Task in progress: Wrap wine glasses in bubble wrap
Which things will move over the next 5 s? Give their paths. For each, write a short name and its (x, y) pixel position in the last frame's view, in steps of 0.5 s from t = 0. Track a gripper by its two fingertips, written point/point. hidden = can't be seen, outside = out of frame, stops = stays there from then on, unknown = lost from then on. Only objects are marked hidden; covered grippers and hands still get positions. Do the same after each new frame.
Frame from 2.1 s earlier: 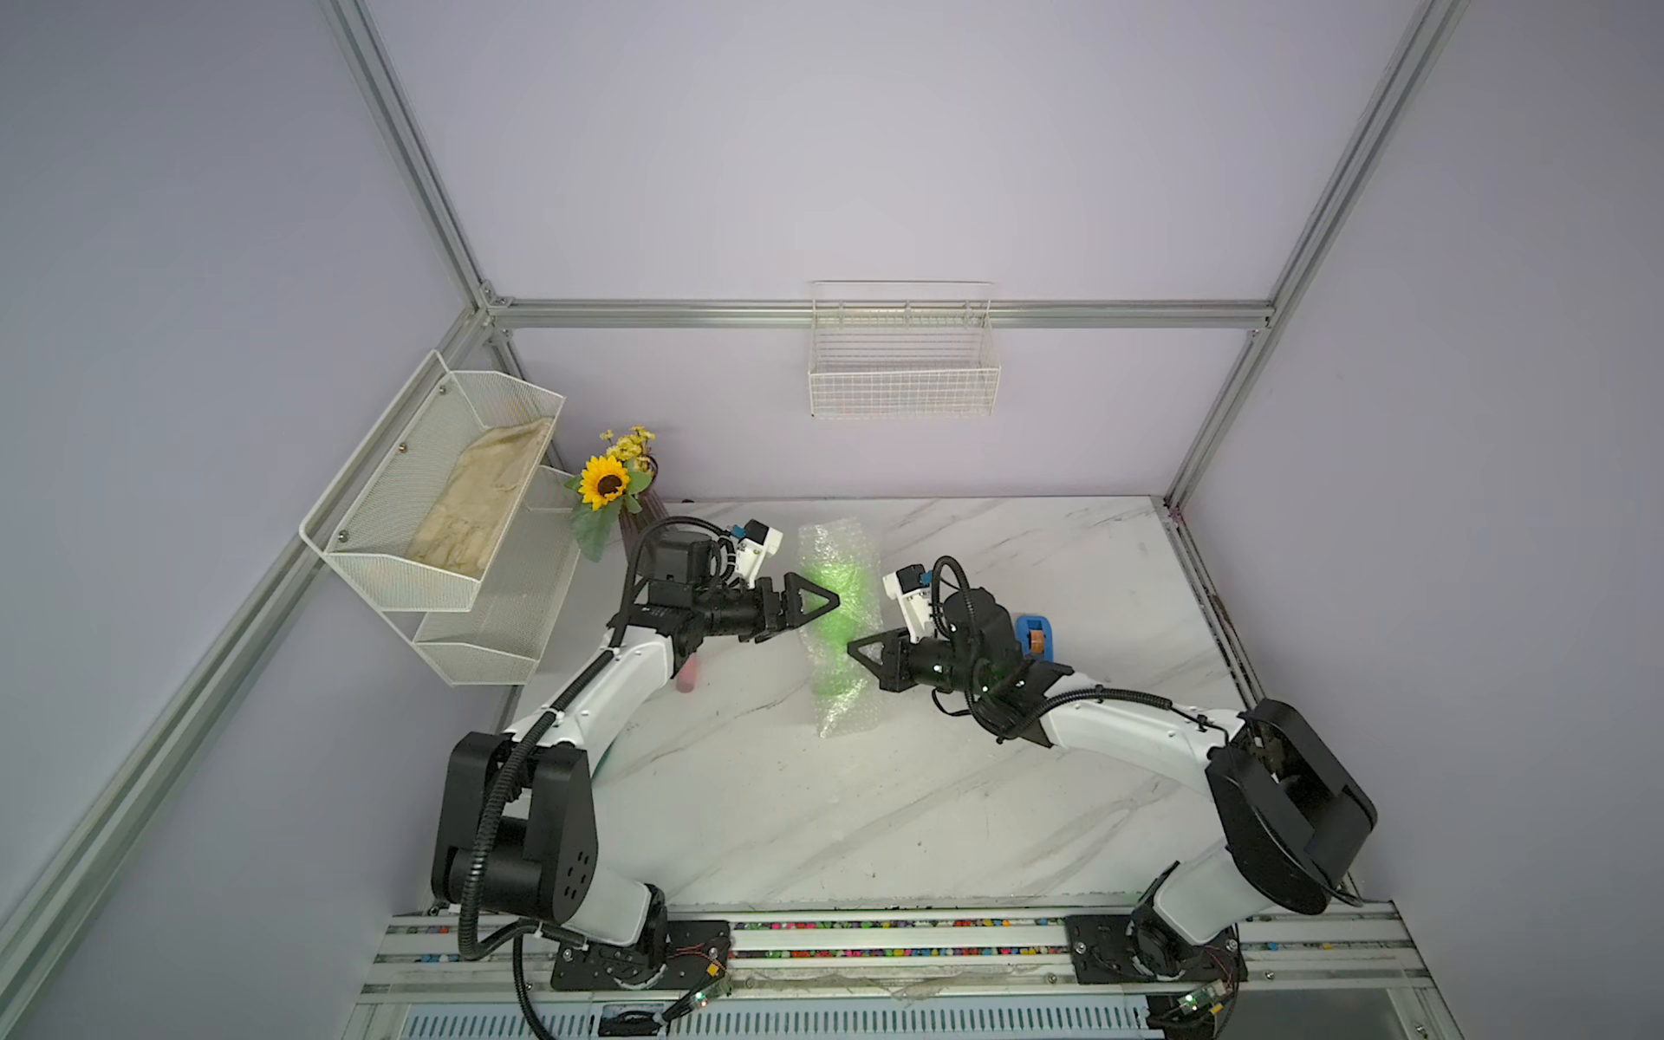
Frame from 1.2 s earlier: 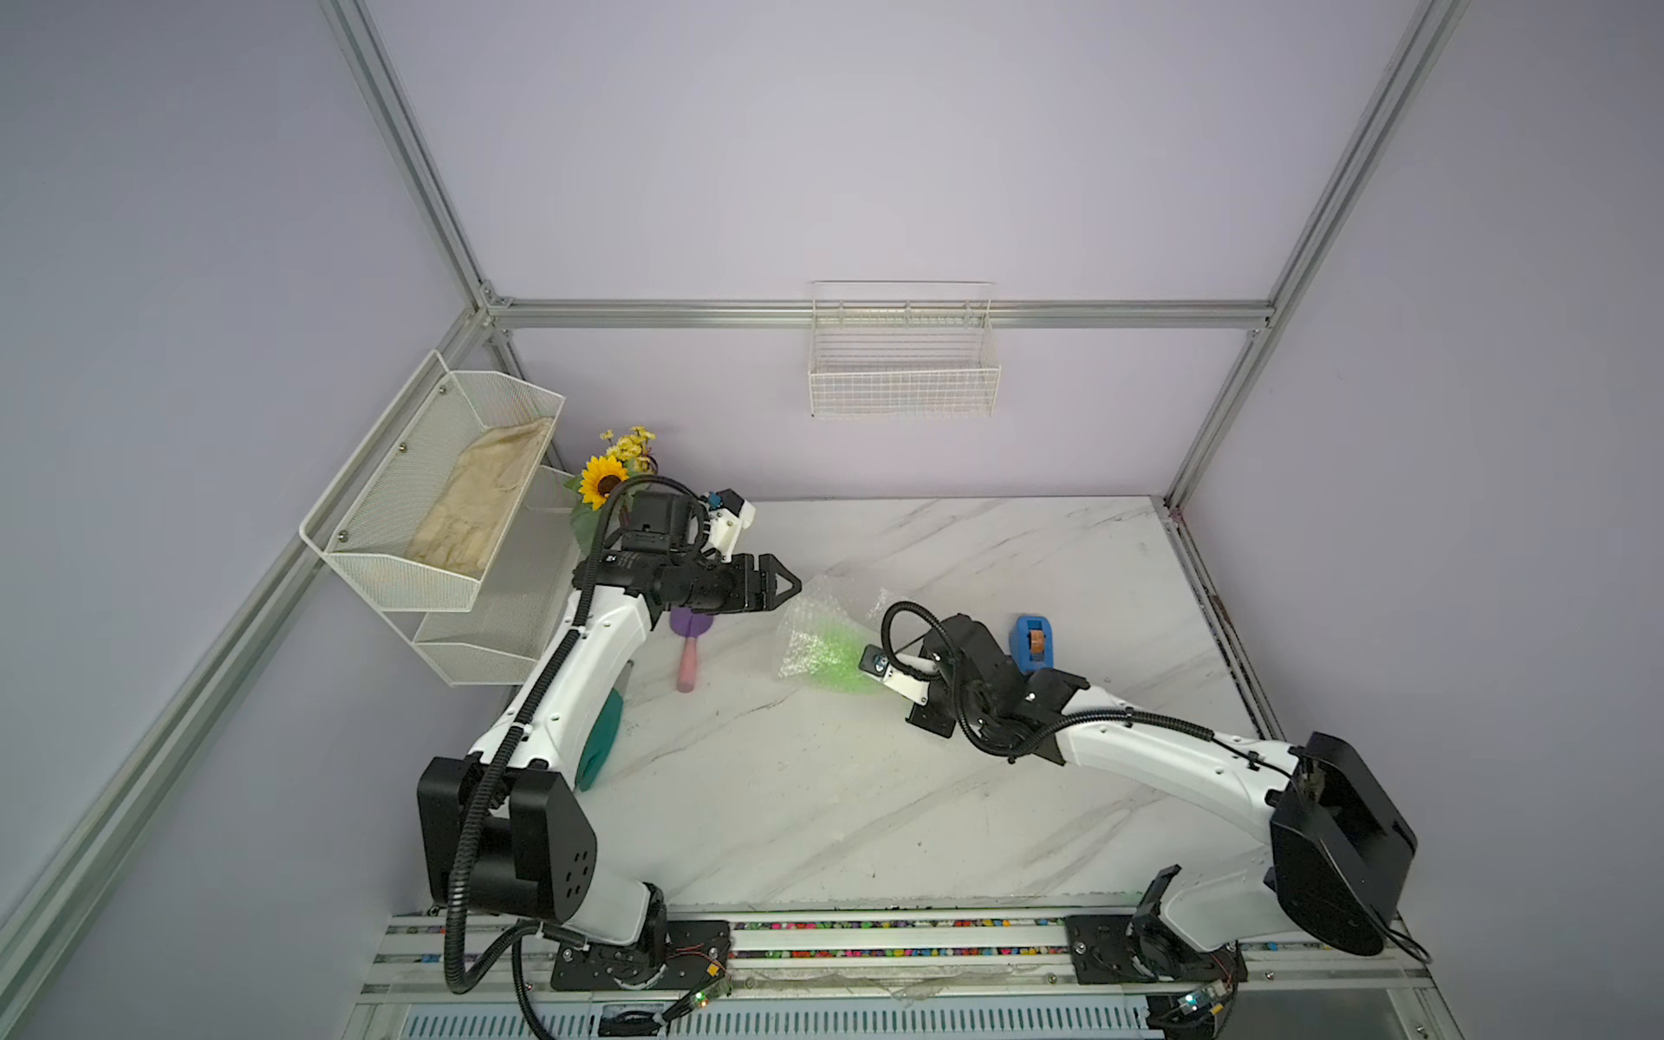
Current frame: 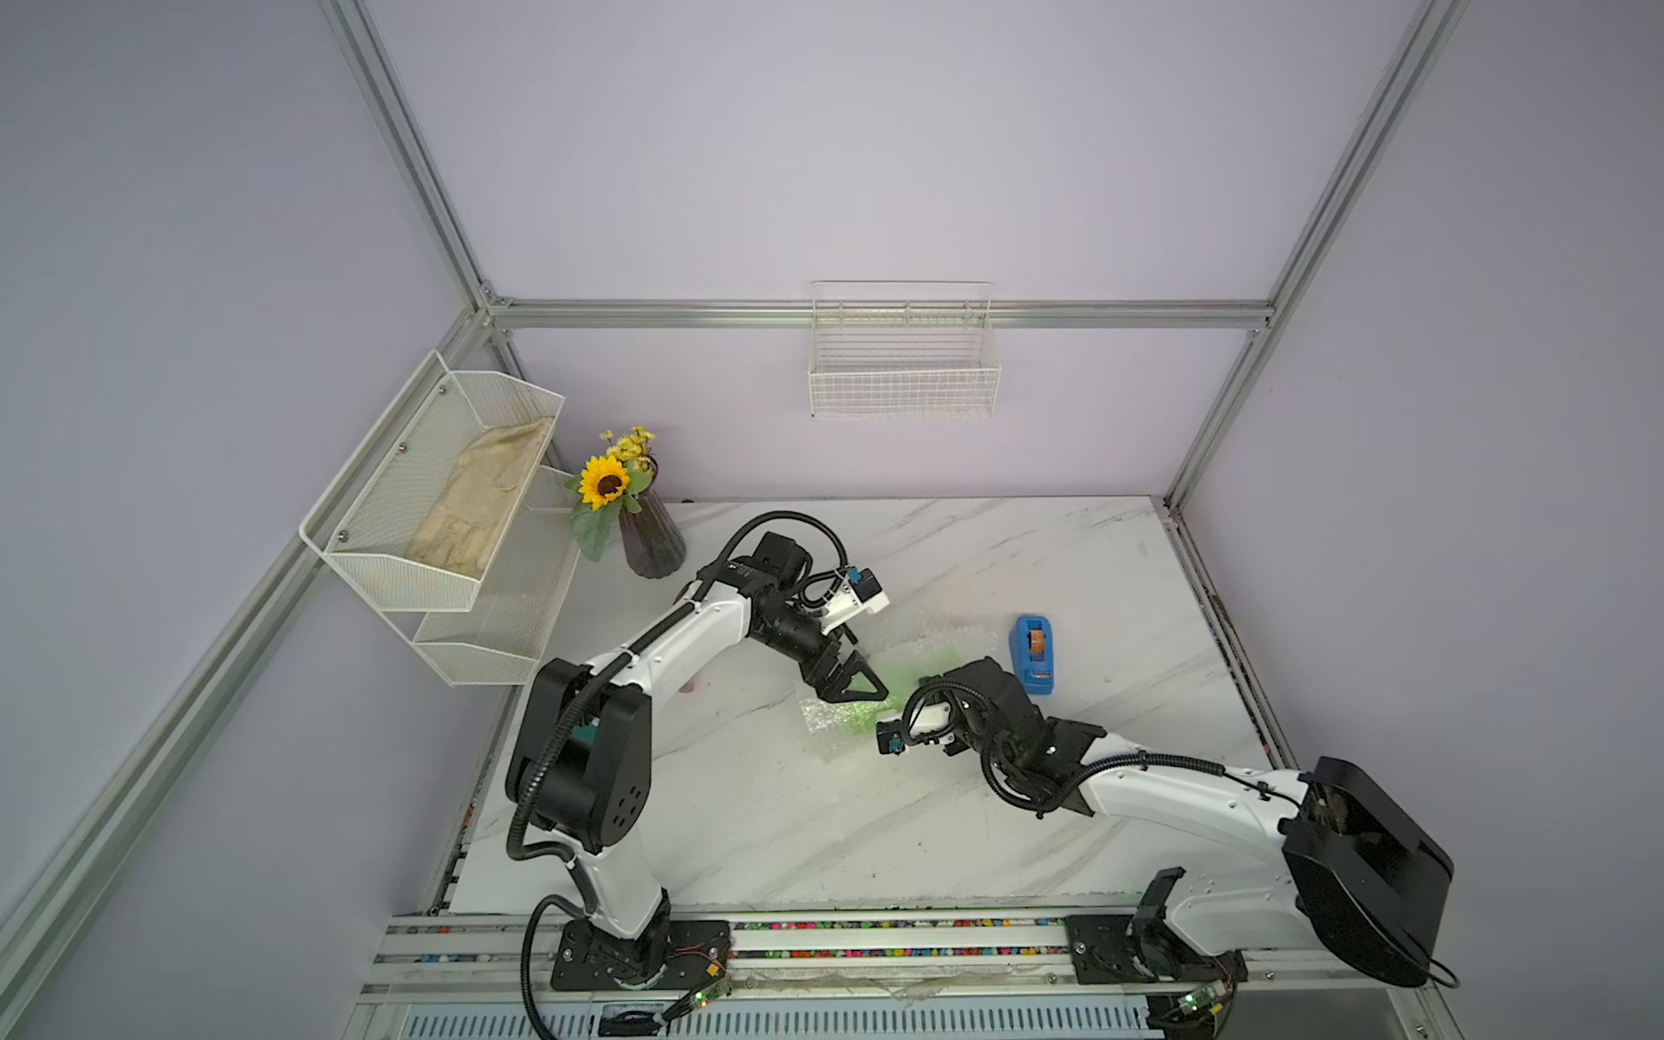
green wine glass in bubble wrap: (887, 694) (879, 712) (875, 731) (883, 753) (892, 755) (899, 747) (898, 738) (896, 739) (895, 743) (876, 736) (844, 721)
robot's left gripper: (869, 660)/(886, 694) (880, 674)/(891, 730) (872, 705)/(878, 766) (874, 726)/(881, 780) (880, 718)/(886, 771) (883, 718)/(890, 752) (883, 712)/(891, 741) (885, 709)/(899, 744) (889, 718)/(897, 738) (866, 714)/(868, 723) (828, 696)/(829, 703)
robot's right gripper: (924, 684)/(924, 681) (926, 711)/(926, 709) (920, 707)/(920, 705) (923, 722)/(919, 698) (916, 699)/(932, 663) (942, 690)/(965, 690) (930, 732)/(944, 735) (908, 729)/(918, 732) (921, 720)/(929, 723) (996, 633)/(1009, 639) (1046, 620)/(1060, 628)

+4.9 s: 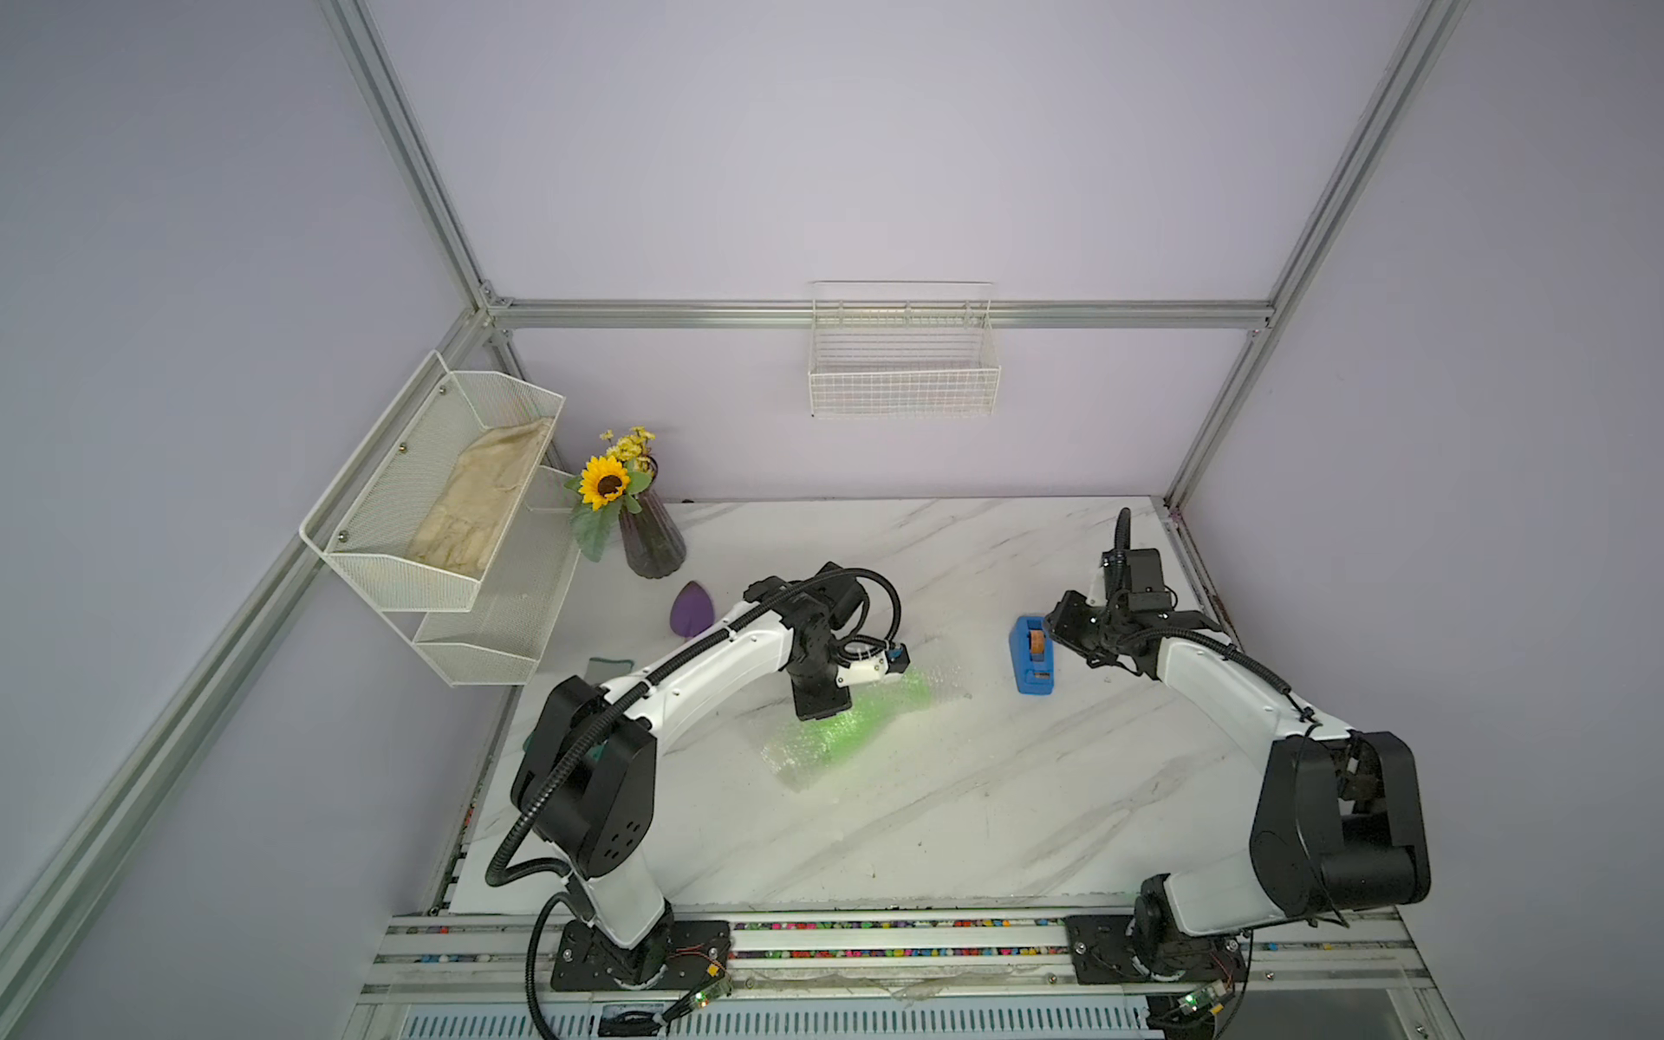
blue tape dispenser: (1032, 653) (1032, 653) (1031, 653) (1030, 653) (1032, 653) (1032, 647) (1027, 638) (1008, 606) (991, 585) stops
robot's right gripper: (1045, 620)/(1059, 628) (1047, 633)/(1062, 642) (1025, 648)/(1038, 657) (1026, 652)/(1040, 662) (1023, 636)/(1060, 652) (1013, 631)/(1055, 642) (1010, 645)/(1050, 652) (986, 587)/(1017, 598) (974, 561)/(1014, 578) (1001, 570)/(1014, 581) (987, 582)/(999, 593)

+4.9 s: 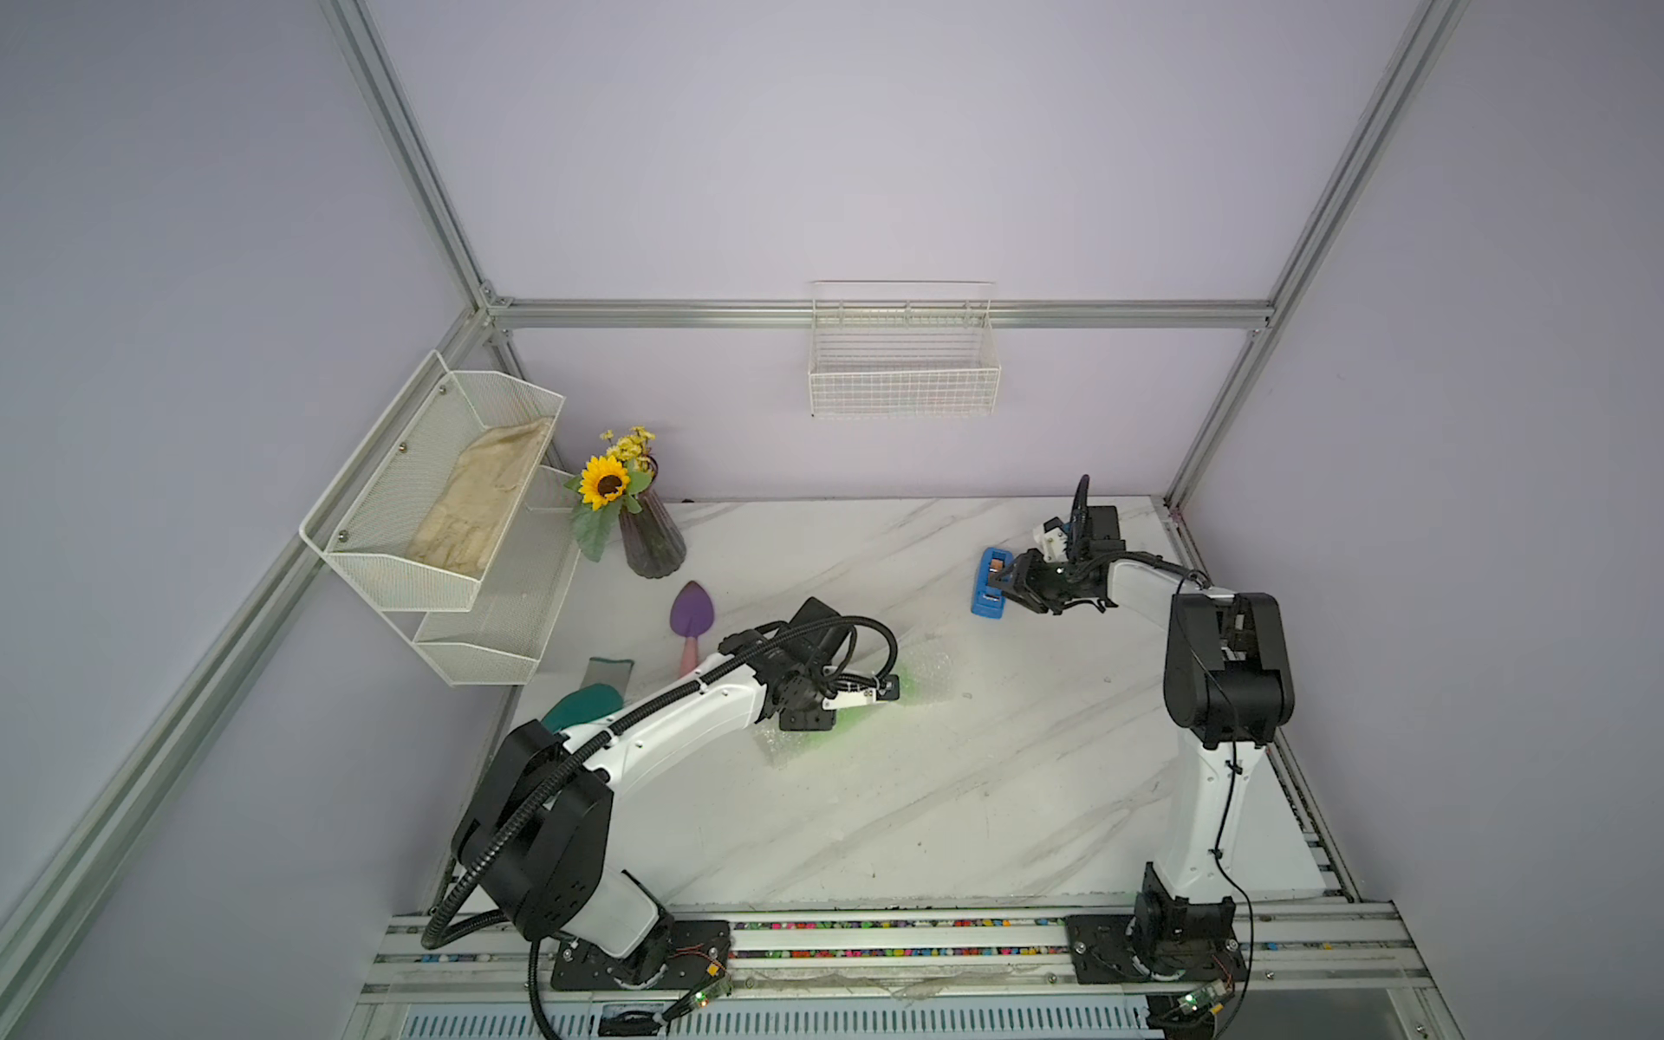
blue tape dispenser: (991, 582) (988, 582) (985, 582) (992, 580) (997, 580) (1001, 588) (1001, 606) (1001, 611) stops
robot's right gripper: (990, 580)/(1003, 591) (982, 582)/(991, 592) (983, 585)/(983, 586) (994, 577)/(994, 579) (999, 577)/(999, 578) (1002, 581)/(1002, 583) (1007, 580)/(1006, 582) (1008, 574)/(1008, 576) (997, 578)/(997, 580) (980, 647)/(980, 648) (984, 658)/(984, 660)

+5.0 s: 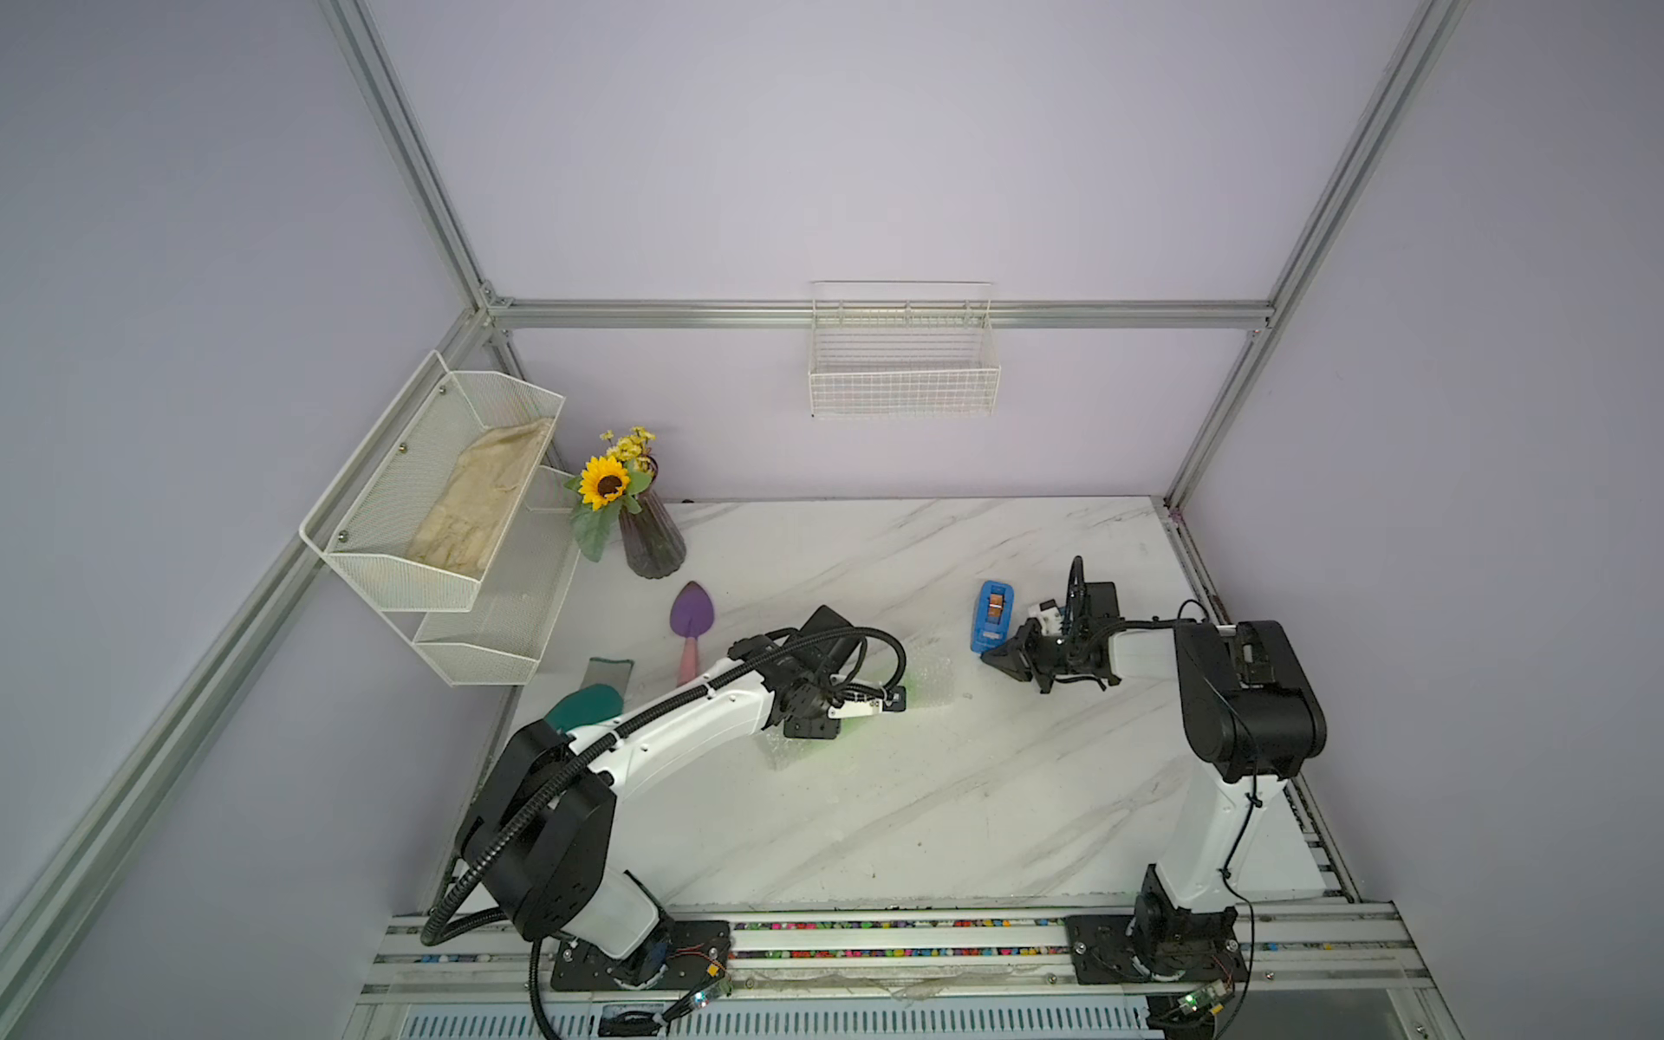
green wine glass in bubble wrap: (848, 707) (848, 707) (848, 710) (850, 712) (853, 713) (857, 716) (864, 718) (869, 722) (872, 731) stops
robot's left gripper: (828, 700)/(827, 707) (827, 701)/(826, 708) (827, 701)/(826, 708) (829, 705)/(829, 707) (840, 695)/(840, 698) (847, 702)/(847, 704) (847, 702)/(847, 704) (850, 704)/(850, 706) (850, 704)/(850, 706) (852, 709)/(852, 712) (857, 719)/(857, 721)
robot's right gripper: (984, 658)/(984, 660) (993, 670)/(995, 671) (995, 702)/(996, 703) (929, 654)/(930, 654) (886, 679)/(887, 679) (865, 700)/(866, 700) (880, 701)/(900, 708) (865, 649)/(868, 650) (864, 686)/(869, 687) (864, 642)/(885, 633) (878, 679)/(895, 673)

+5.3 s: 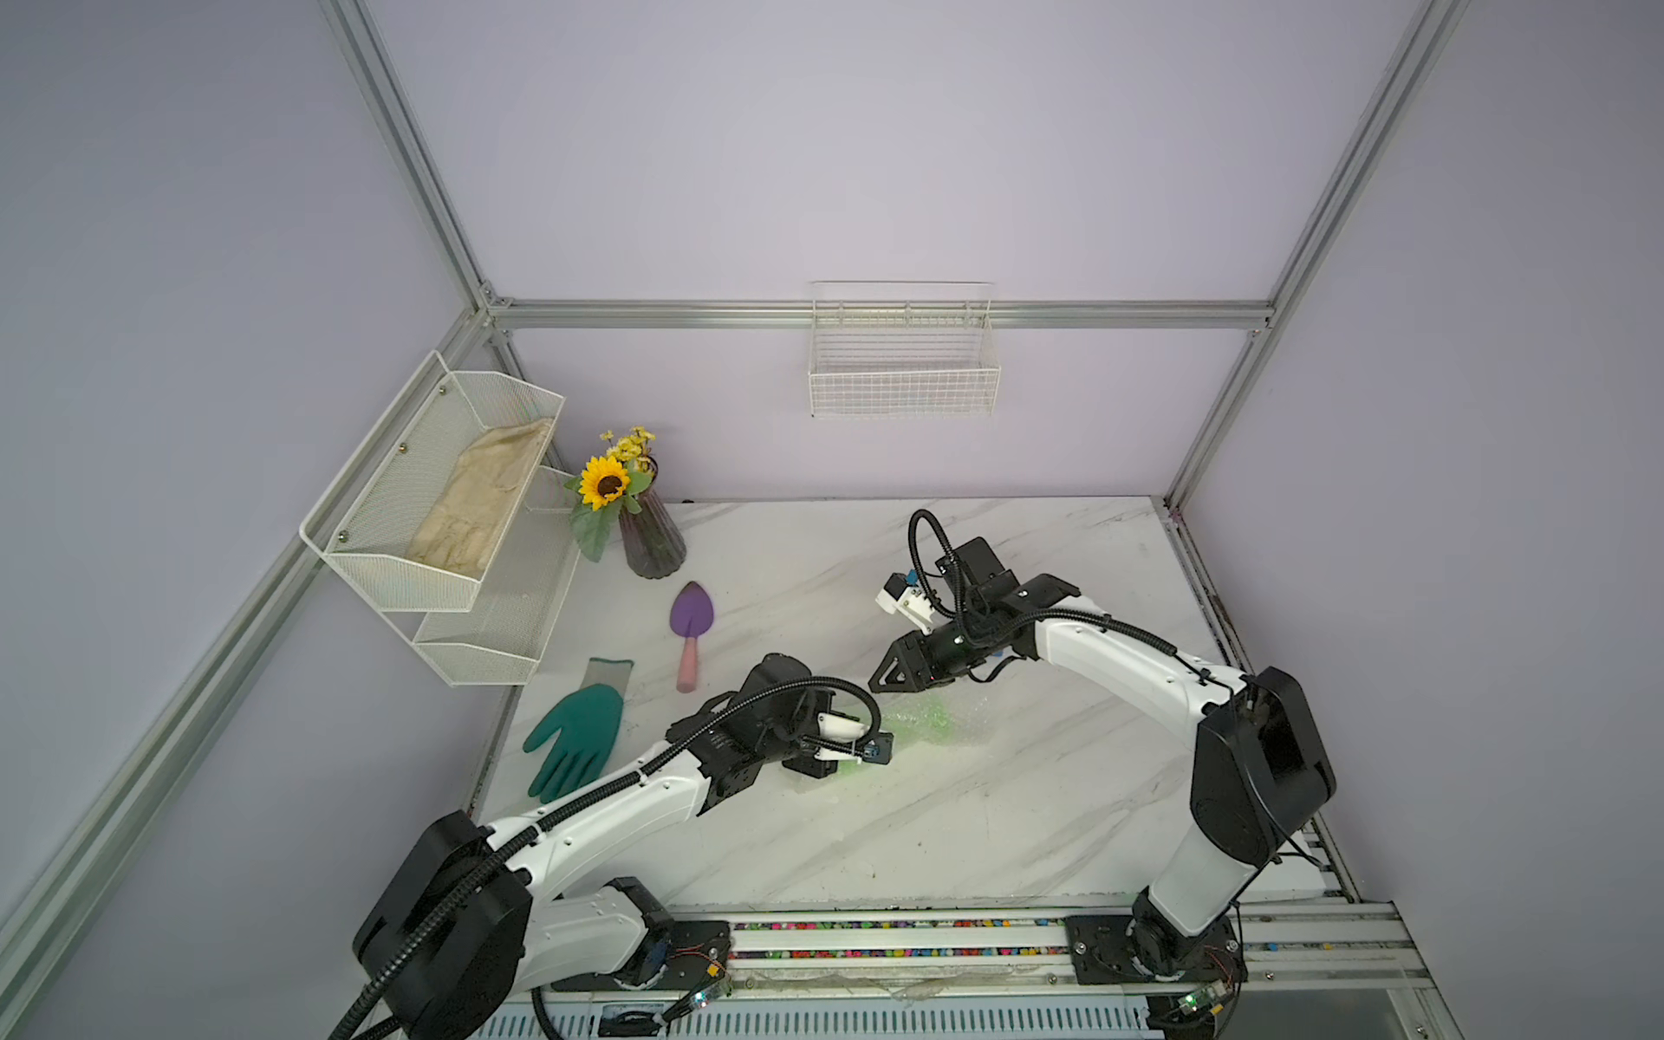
robot's right gripper: (871, 686)/(887, 683) (868, 687)/(882, 684) (878, 691)/(884, 689) (877, 677)/(878, 676) (872, 684)/(878, 682) (871, 689)/(886, 683) (877, 701)/(878, 701) (868, 700)/(869, 699) (865, 709)/(881, 699) (862, 707)/(883, 692) (869, 724)/(898, 703)

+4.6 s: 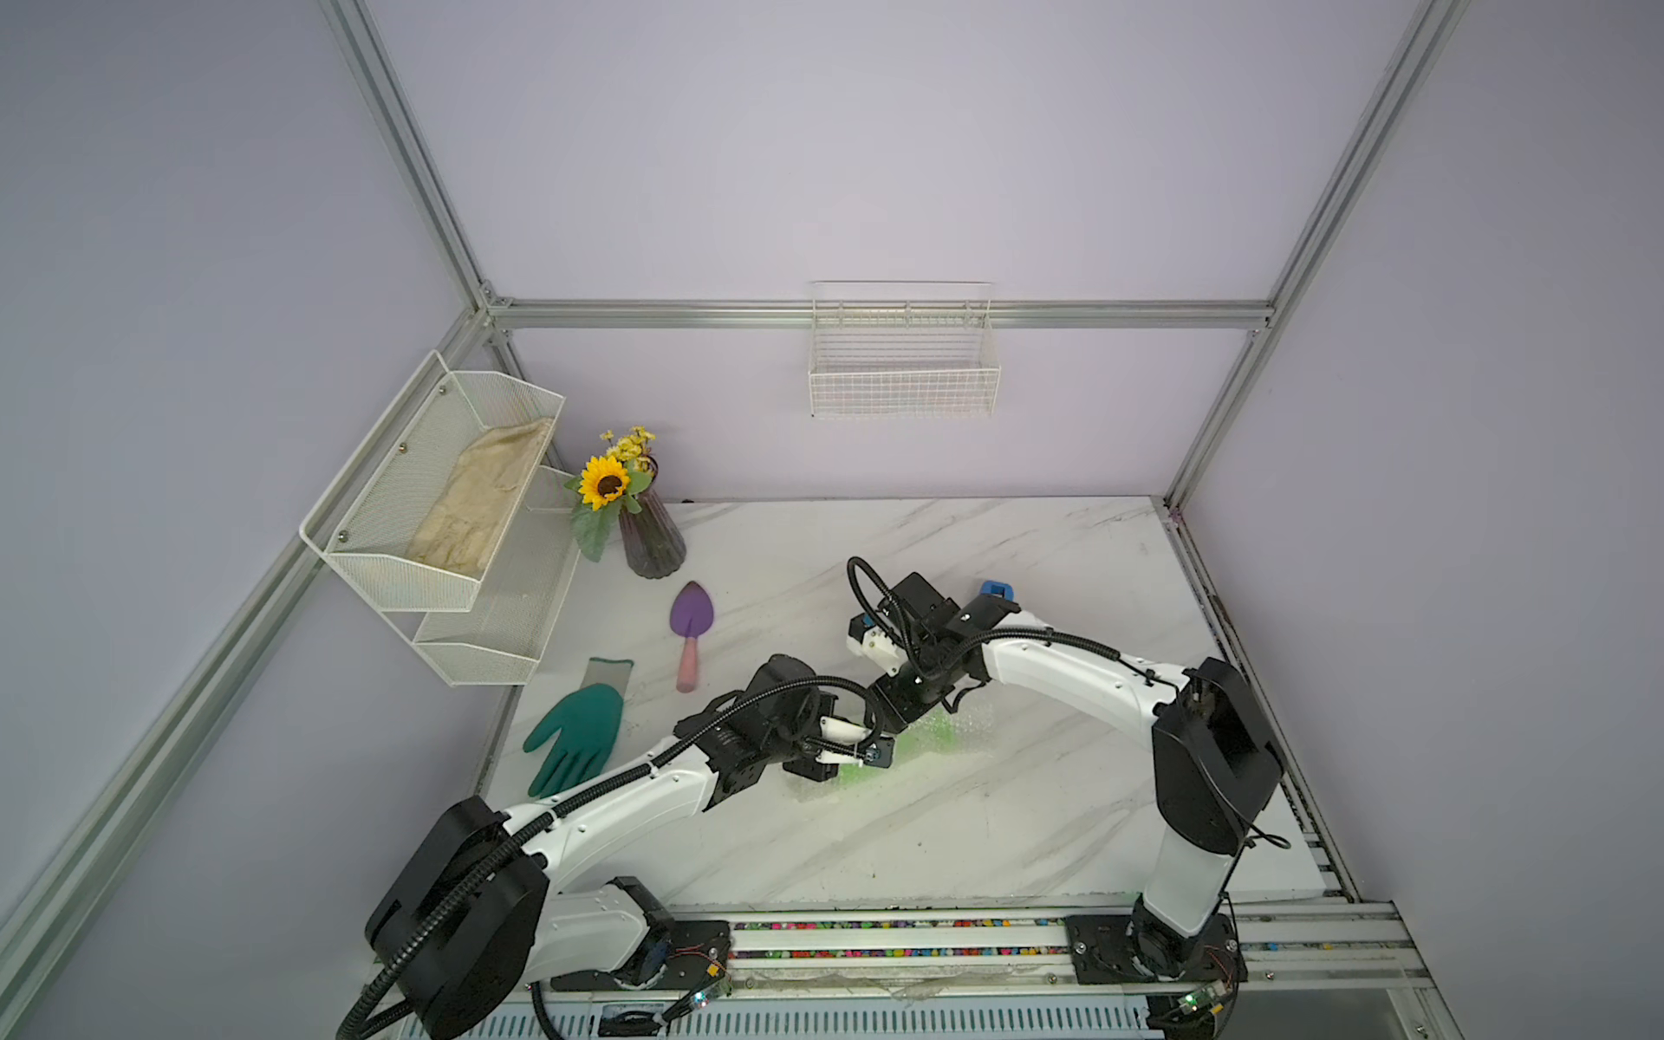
green wine glass in bubble wrap: (884, 754) (886, 754) (885, 749) (881, 752) (877, 755) (875, 752) (864, 724) (849, 678) (845, 673) (855, 694) (863, 710)
robot's left gripper: (856, 727)/(856, 729) (855, 729)/(855, 731) (852, 727)/(852, 729) (843, 696)/(839, 725) (811, 653)/(820, 690) (775, 650)/(794, 687) (767, 650)/(790, 689) (744, 607)/(789, 644) (716, 575)/(776, 605) (806, 627)/(844, 663) (848, 644)/(879, 691)
robot's right gripper: (866, 726)/(890, 709) (867, 712)/(898, 691) (830, 674)/(869, 650) (857, 712)/(894, 699) (863, 757)/(893, 722) (857, 790)/(859, 723) (850, 768)/(844, 713) (827, 693)/(841, 646) (830, 698)/(852, 655) (836, 715)/(857, 671) (837, 710)/(858, 668)

